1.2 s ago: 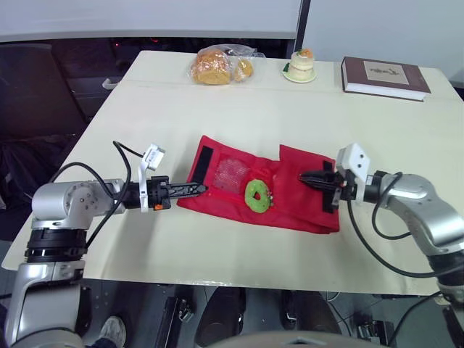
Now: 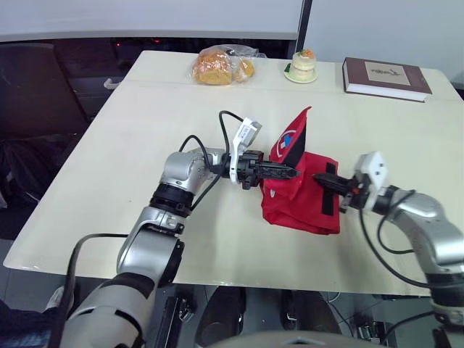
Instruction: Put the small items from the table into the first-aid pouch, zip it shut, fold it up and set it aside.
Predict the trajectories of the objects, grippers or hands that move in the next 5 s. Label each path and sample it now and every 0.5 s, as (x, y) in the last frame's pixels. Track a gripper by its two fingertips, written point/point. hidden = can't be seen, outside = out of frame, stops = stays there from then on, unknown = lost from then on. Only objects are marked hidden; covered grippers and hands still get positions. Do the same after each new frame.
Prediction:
red first-aid pouch: (301, 181) (304, 185) (307, 188) (311, 188) (314, 188) (312, 190) (312, 189) (312, 190) (311, 192) stops
left gripper: (298, 171)/(300, 173) (310, 182)/(312, 185) (320, 186)/(324, 192) (326, 180)/(335, 195) (331, 178)/(341, 202) (332, 195)/(332, 222) (334, 201)/(335, 204) (341, 183)/(342, 186) (341, 213)/(341, 215) (332, 185)/(333, 187) (316, 162)/(318, 167)
right gripper: (314, 175)/(312, 177) (375, 178)/(361, 196) (411, 181)/(390, 208) (412, 183)/(390, 210) (412, 185)/(389, 212) (413, 185)/(389, 211) (414, 185)/(390, 211) (415, 185)/(390, 211) (416, 187)/(391, 213) (417, 188)/(391, 213) (411, 190)/(386, 212)

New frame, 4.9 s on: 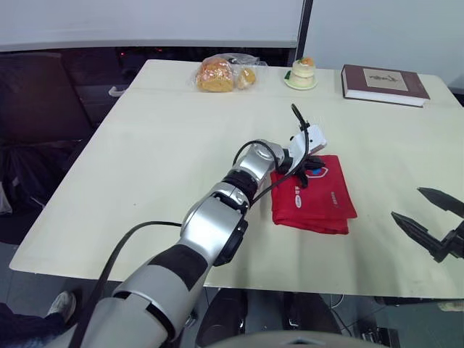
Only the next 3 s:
red first-aid pouch: (312, 194) (312, 193) (311, 192) (337, 172) (381, 139) (407, 136) (403, 137)
left gripper: (324, 162)/(326, 165) (286, 160)/(287, 176) (247, 157)/(249, 187) (235, 140)/(241, 176) (239, 113)/(252, 151) (249, 113)/(262, 150) (244, 134)/(258, 166)
right gripper: (418, 189)/(392, 212) (382, 193)/(365, 209) (347, 197)/(338, 205) (357, 177)/(353, 180) (398, 141)/(394, 141) (415, 138)/(410, 138) (429, 150)/(394, 147)

